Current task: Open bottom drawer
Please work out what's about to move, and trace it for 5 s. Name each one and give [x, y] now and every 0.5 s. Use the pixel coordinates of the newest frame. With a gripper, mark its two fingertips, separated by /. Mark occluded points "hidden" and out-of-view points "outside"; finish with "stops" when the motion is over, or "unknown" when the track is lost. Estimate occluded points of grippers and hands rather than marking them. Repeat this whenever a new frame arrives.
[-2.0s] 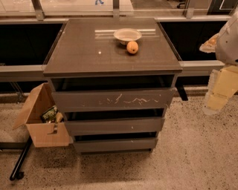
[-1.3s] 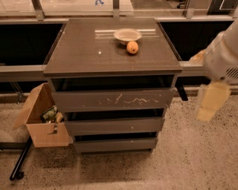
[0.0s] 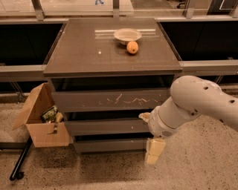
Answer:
robot gripper with yellow fingers: [139, 116]/[149, 165] [133, 123]/[142, 167] [127, 133]/[137, 173] [124, 141]/[134, 177] [127, 144]/[137, 178] [130, 147]/[140, 178] [130, 147]/[138, 176] [130, 142]/[137, 172] [129, 140]/[136, 170] [127, 138]/[134, 168] [125, 135]/[132, 164]

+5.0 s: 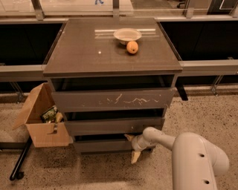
robot gripper with yellow fingers: [125, 135]/[132, 164] [123, 134]/[130, 162] [123, 136]/[128, 161] [123, 138]/[127, 157] [123, 140]/[126, 153] [123, 142]/[125, 150] [123, 142]/[125, 150] [124, 143]/[127, 154] [125, 135]/[132, 164] [124, 136]/[132, 166] [124, 141]/[132, 170]

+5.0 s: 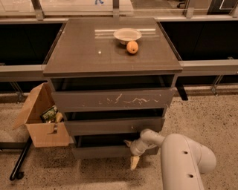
grey bottom drawer: [116, 147] [116, 149] [116, 150] [116, 152] [116, 152] [116, 152] [116, 153] [116, 153] [116, 153] [116, 155] [116, 159]
robot gripper with yellow fingers: [124, 141]/[132, 170] [124, 145]/[130, 167] [124, 149]/[128, 164] [124, 152]/[126, 162] [124, 153]/[126, 163] [124, 154]/[127, 164] [125, 154]/[129, 170] [125, 149]/[135, 178] [126, 154]/[136, 182] [127, 160]/[135, 183] [126, 169]/[130, 179]

